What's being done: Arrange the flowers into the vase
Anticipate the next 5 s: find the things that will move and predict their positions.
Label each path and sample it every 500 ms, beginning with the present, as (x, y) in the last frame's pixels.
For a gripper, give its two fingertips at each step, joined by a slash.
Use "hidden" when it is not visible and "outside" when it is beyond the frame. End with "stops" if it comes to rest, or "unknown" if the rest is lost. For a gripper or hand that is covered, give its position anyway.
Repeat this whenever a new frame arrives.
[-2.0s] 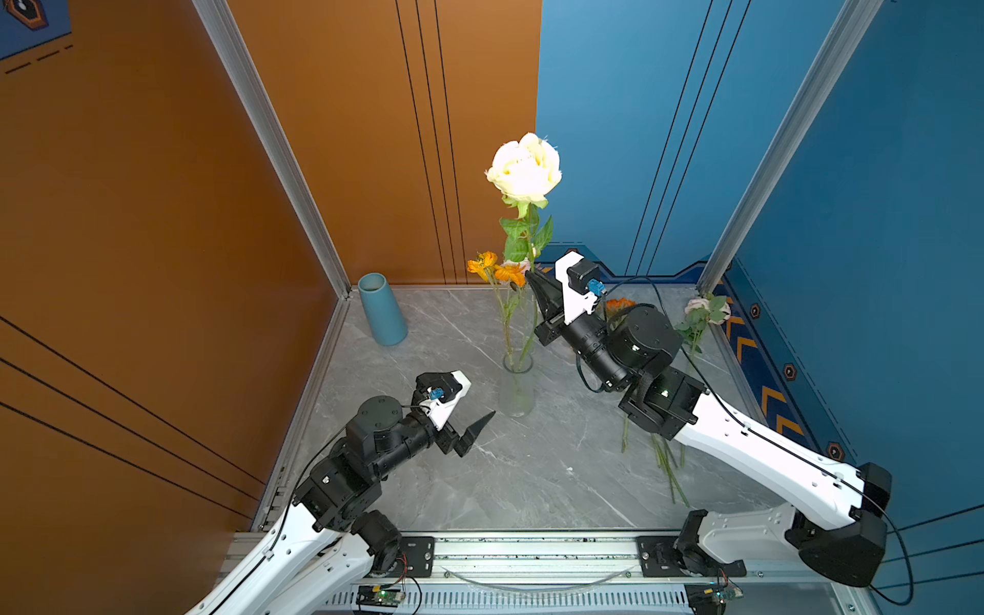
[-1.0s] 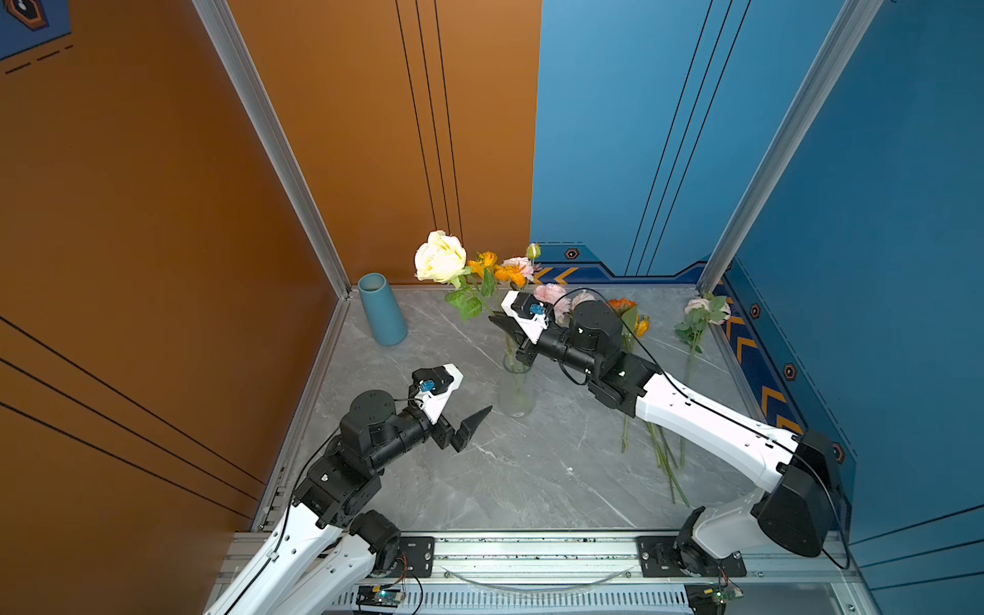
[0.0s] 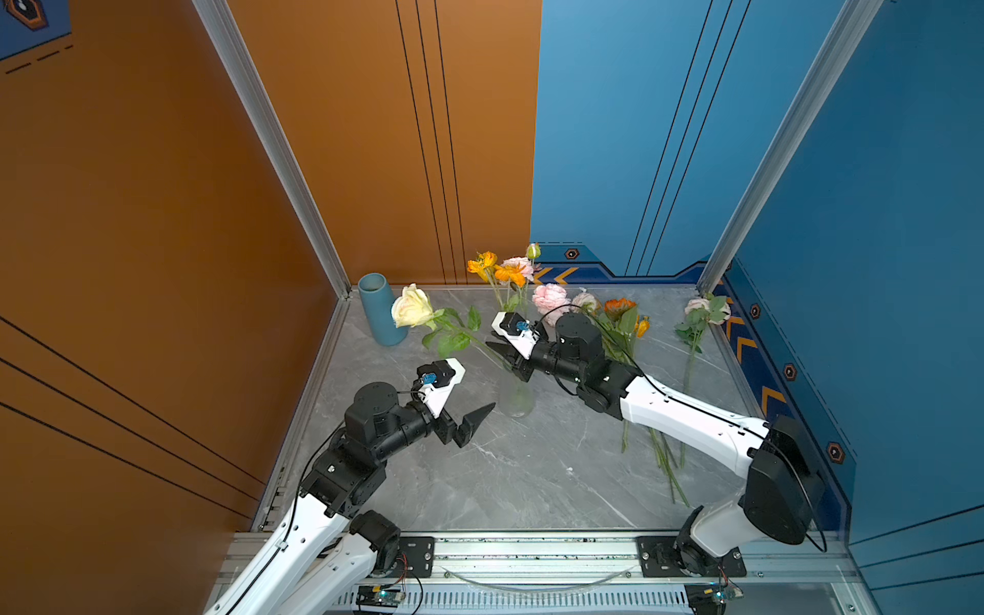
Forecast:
leafy pink rose spray with green bud: (696, 344) (696, 344) (696, 344) (696, 344) (696, 344) (696, 344) (690, 339) (692, 285) (711, 236) (699, 191) (660, 173)
robot's left gripper: (462, 368)/(493, 404) (473, 373)/(500, 411) (550, 379)/(568, 431) (569, 400)/(578, 450) (567, 389)/(577, 440) (566, 388)/(577, 439) (566, 388)/(578, 438) (544, 364)/(561, 416) (495, 387)/(515, 440) (481, 376)/(507, 421) (481, 373)/(507, 419)
robot's right gripper: (488, 343)/(492, 334) (511, 353)/(533, 324) (660, 341)/(698, 351) (690, 383)/(706, 394) (685, 374)/(694, 380) (681, 383)/(684, 385) (676, 383)/(678, 384) (676, 345)/(678, 346) (660, 328)/(661, 328) (607, 289)/(609, 289) (564, 277)/(565, 277)

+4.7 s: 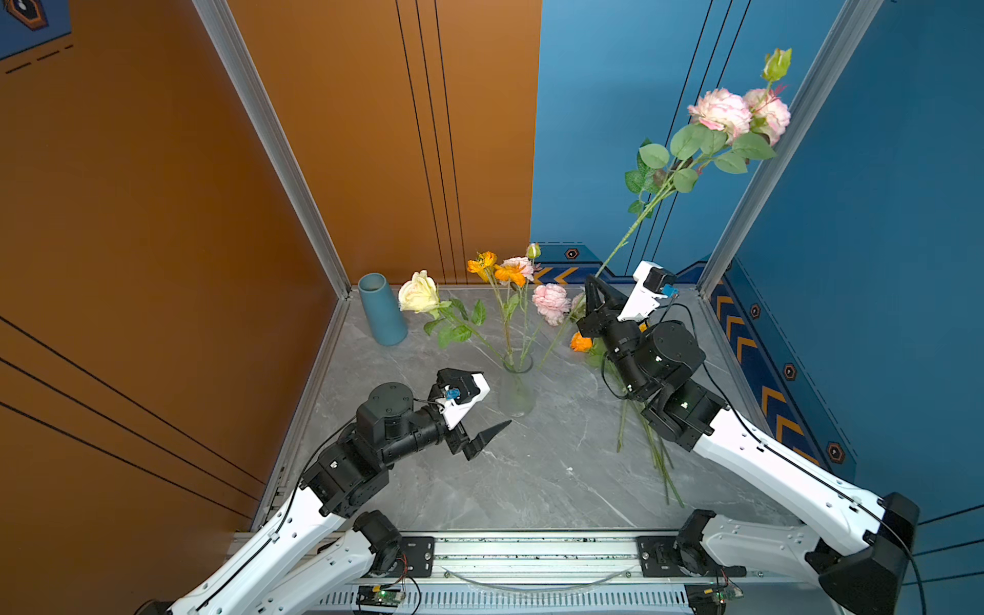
leafy pink rose spray with green bud: (683, 171) (645, 175) (607, 180) (609, 198) (584, 243) (592, 264) (583, 278) (597, 291) stops
robot's left gripper: (482, 375)/(508, 420) (481, 373)/(507, 418) (479, 371)/(506, 416) (480, 372)/(507, 417) (482, 373)/(507, 418) (483, 370)/(509, 417) (483, 370)/(509, 416) (483, 370)/(509, 416) (483, 369)/(508, 415) (505, 379)/(526, 423) (549, 375)/(563, 423)
robot's right gripper: (589, 278)/(591, 278) (558, 277)/(560, 277) (543, 284)/(545, 284) (540, 294)/(542, 294) (525, 323)/(526, 323) (530, 334)/(531, 334) (524, 342)/(530, 343) (518, 345)/(544, 348) (539, 341)/(576, 344) (617, 363)/(645, 372) (650, 380)/(664, 387)

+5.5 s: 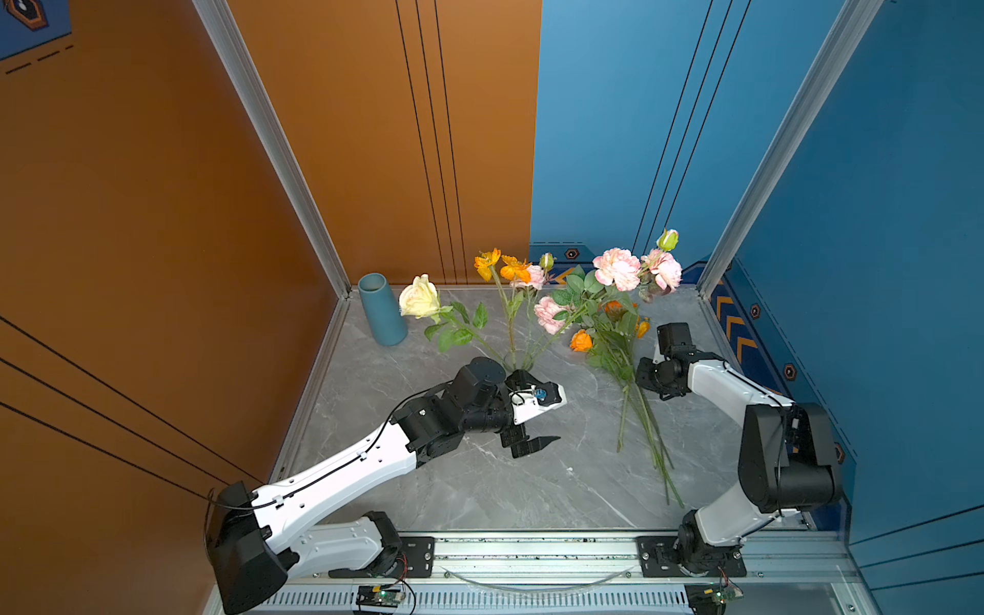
robot's right gripper: (641, 380)/(648, 382) (628, 383)/(633, 385) (626, 386)/(630, 387) (627, 387)/(629, 387) (637, 375)/(638, 375) (658, 359)/(659, 360) (653, 339)/(653, 339) (643, 338)/(651, 344) (609, 370)/(624, 372) (608, 377)/(620, 377) (609, 378)/(617, 378)

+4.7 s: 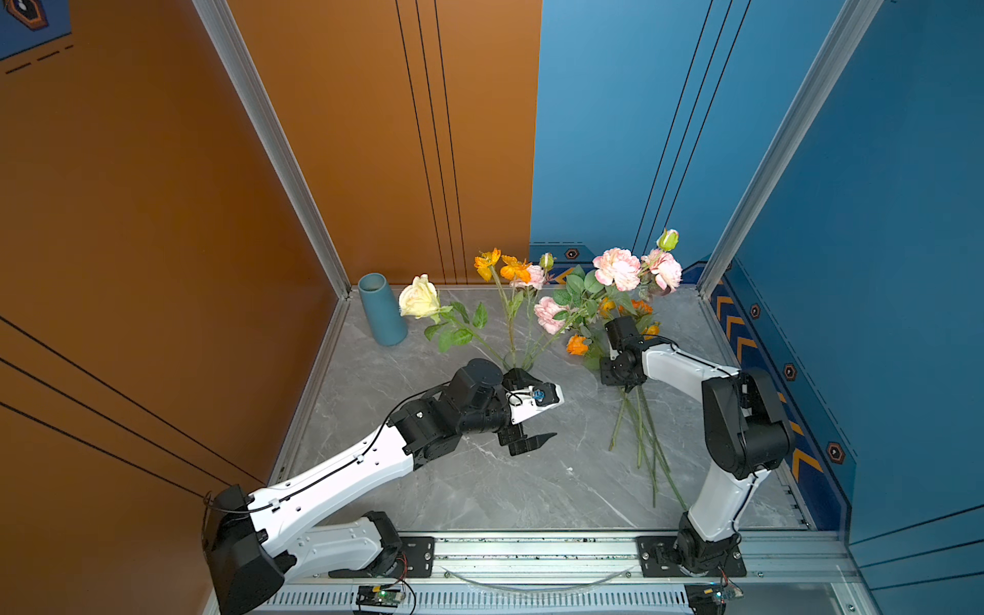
pink peony spray with pink bud: (610, 344) (613, 341) (615, 338) (662, 299) (768, 239) (799, 184) (624, 176) (510, 206) (488, 256) (472, 299) (484, 361)
robot's left gripper: (541, 384)/(553, 433) (541, 384)/(553, 433) (541, 384)/(553, 433) (540, 384)/(553, 433) (489, 376)/(512, 429) (438, 402)/(471, 446) (442, 398)/(475, 437) (443, 397)/(476, 434) stops
robot's right gripper: (608, 377)/(619, 377) (612, 377)/(614, 377) (611, 370)/(613, 370) (643, 352)/(644, 353) (722, 318)/(724, 319) (733, 298)/(734, 298) (566, 287)/(568, 286) (520, 264)/(522, 263) (507, 286)/(509, 285) (506, 336)/(507, 335) (508, 350)/(528, 340)

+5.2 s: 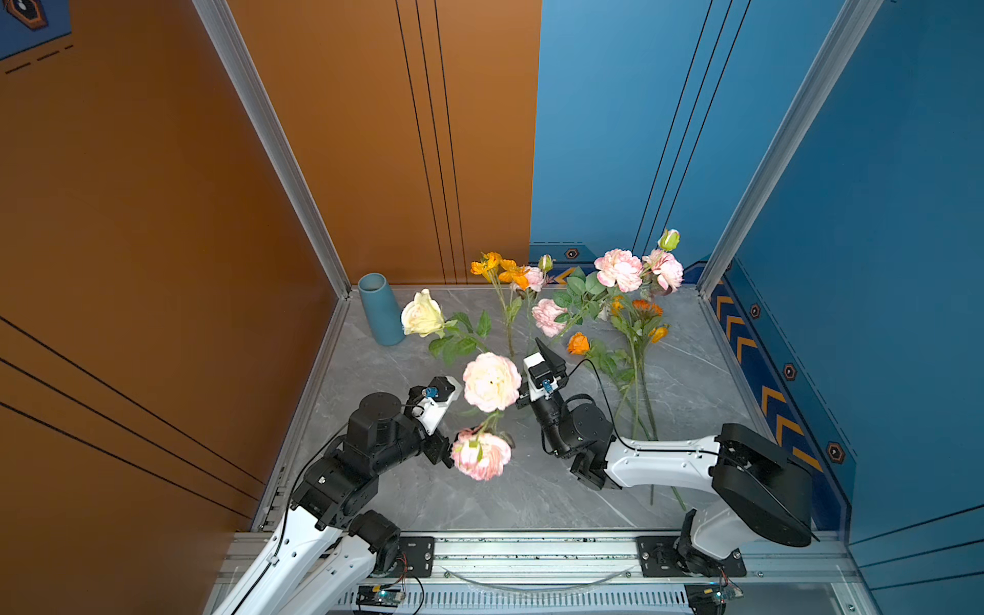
cream rose: (452, 334) (452, 329) (452, 327) (452, 326) (456, 316) (455, 274) (463, 244) stops
leafy pink rose spray with green bud: (601, 295) (601, 294) (601, 294) (601, 294) (608, 292) (598, 237) (585, 207) (587, 205) (579, 195) stops
pink peony spray with pink bud: (490, 412) (537, 410) (532, 411) (521, 411) (521, 402) (517, 342) (518, 291) (553, 282) (555, 276) stops
clear glass vase: (517, 384) (517, 384) (517, 384) (517, 384) (518, 376) (515, 329) (515, 299) stops
orange poppy stem: (504, 298) (504, 298) (504, 298) (504, 298) (510, 292) (504, 248) (496, 224) stops
small pink flower spray: (537, 311) (537, 311) (537, 311) (537, 311) (542, 306) (536, 260) (528, 232) (531, 229) (525, 226) stops
robot's left gripper: (450, 393)/(481, 427) (467, 386)/(501, 412) (487, 375)/(519, 400) (508, 353)/(539, 378) (522, 354)/(541, 372) (522, 304)/(542, 320) (515, 269)/(534, 281) (515, 268)/(534, 279) (507, 267)/(535, 282) (500, 292)/(527, 307) (469, 328)/(505, 340)
robot's right gripper: (501, 357)/(535, 340) (528, 377)/(570, 353) (544, 426)/(577, 404) (539, 430)/(570, 408) (539, 424)/(569, 404) (563, 368)/(594, 361) (560, 353)/(588, 350) (560, 354)/(588, 352) (561, 354)/(588, 351) (569, 352)/(597, 349) (568, 367)/(598, 365)

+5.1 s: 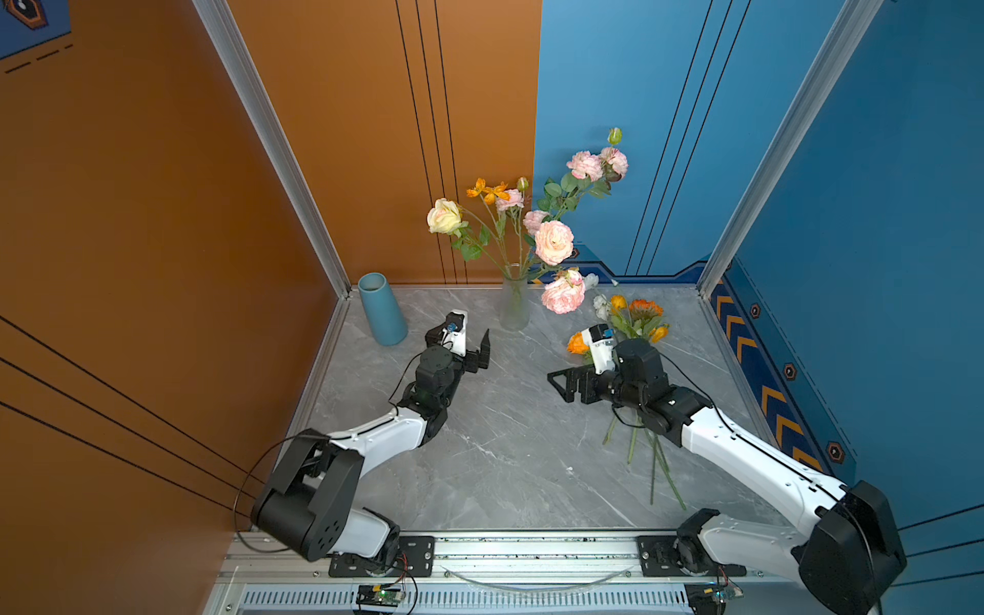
teal vase: (383, 309) (383, 309) (383, 309) (383, 309) (383, 309) (395, 324) (481, 363) (507, 417) (512, 434) stops
robot's left gripper: (448, 323)/(487, 331) (360, 316)/(401, 311) (351, 298)/(389, 292) (354, 292)/(391, 286) (359, 290)/(390, 284) (373, 302)/(405, 300) (461, 334)/(493, 350) (502, 386)/(528, 415) (506, 401)/(530, 432) (502, 394)/(532, 430) (494, 369)/(527, 407)
robot's right gripper: (549, 377)/(579, 371) (473, 387)/(501, 374) (460, 379)/(488, 367) (461, 381)/(489, 373) (464, 376)/(491, 370) (475, 385)/(501, 378) (543, 386)/(571, 382) (568, 405)/(598, 402) (571, 408)/(602, 406) (584, 402)/(616, 405) (627, 389)/(648, 398)

